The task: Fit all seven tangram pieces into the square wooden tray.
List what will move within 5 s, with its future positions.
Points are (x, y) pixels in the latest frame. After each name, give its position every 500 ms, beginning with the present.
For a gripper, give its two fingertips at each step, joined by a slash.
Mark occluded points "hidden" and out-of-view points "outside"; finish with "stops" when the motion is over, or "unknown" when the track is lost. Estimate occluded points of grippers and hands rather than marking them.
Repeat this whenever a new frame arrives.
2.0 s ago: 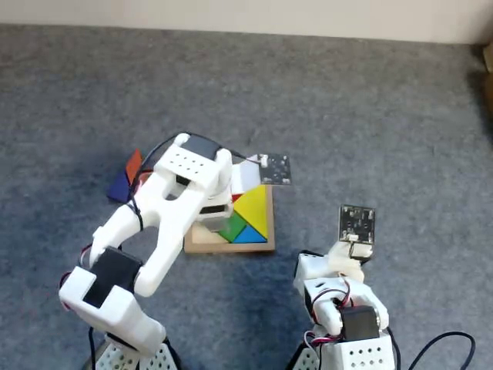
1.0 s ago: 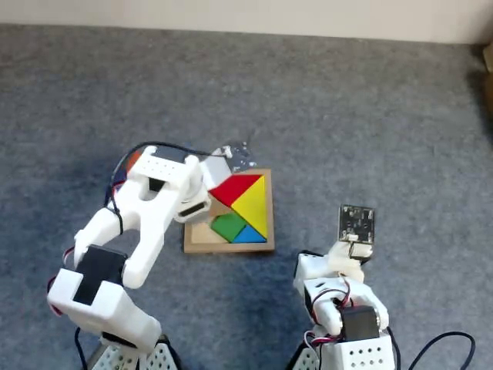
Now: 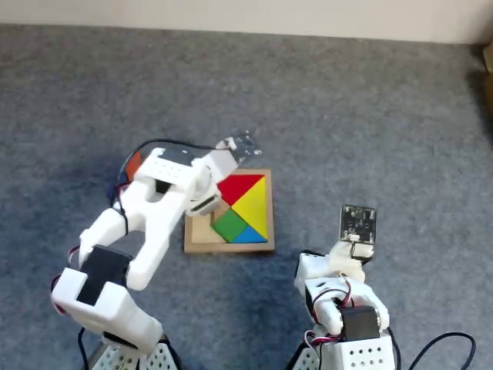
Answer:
left gripper: (203, 200)/(208, 206) (206, 204)/(211, 209) (209, 207)/(215, 212) (212, 209)/(218, 215) (213, 208)/(219, 214) (213, 203)/(224, 213) (187, 190)/(206, 201) (144, 174)/(174, 183) (131, 167)/(168, 175) (123, 166)/(162, 173) (119, 167)/(142, 171)

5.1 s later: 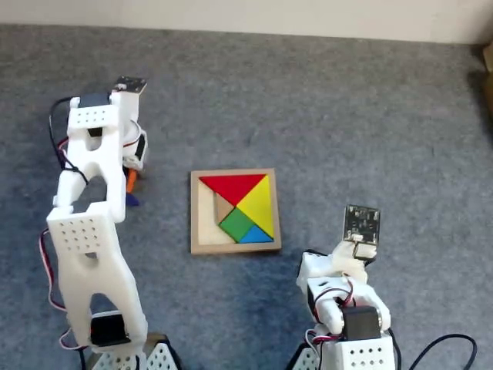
orange parallelogram piece: (128, 170) hidden hidden (216, 183) (214, 180) (211, 194) (210, 201) stops
left gripper: (118, 167)/(137, 170) (121, 163)/(140, 166) (160, 172)/(179, 176) (199, 182)/(217, 186) (205, 180)/(223, 184) (202, 194)/(220, 197) (200, 200)/(220, 204) (194, 196)/(216, 198) (169, 185)/(196, 185) (117, 187)/(152, 183) (94, 213)/(138, 197)

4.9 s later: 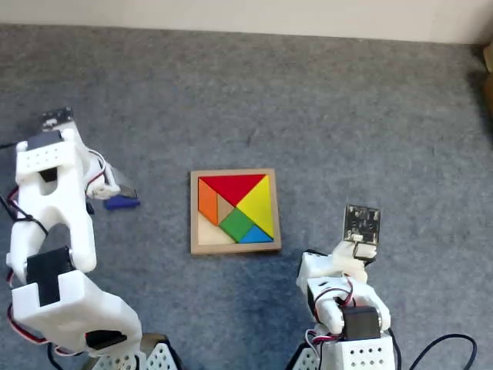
purple triangle piece: (117, 197) (117, 197) (129, 198) (143, 199) (157, 200) (177, 211) (199, 224) (212, 232) stops
left gripper: (92, 212)/(136, 197) (101, 216)/(142, 199) (115, 212)/(150, 198) (129, 207)/(159, 196) (143, 202)/(167, 194) (164, 209)/(192, 201) (186, 219)/(221, 211) (195, 224)/(232, 215) (186, 219)/(216, 209) (177, 214)/(200, 203) (178, 204)/(190, 202)

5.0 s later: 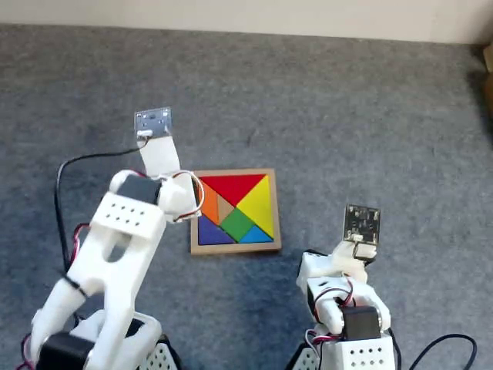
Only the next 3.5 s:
left gripper: (178, 204)/(190, 202) (179, 186)/(188, 185) (174, 187)/(182, 187) (171, 175)/(178, 175) (166, 176)/(173, 175) (156, 194)/(163, 194) (142, 217)/(148, 216) (135, 237)/(141, 238)

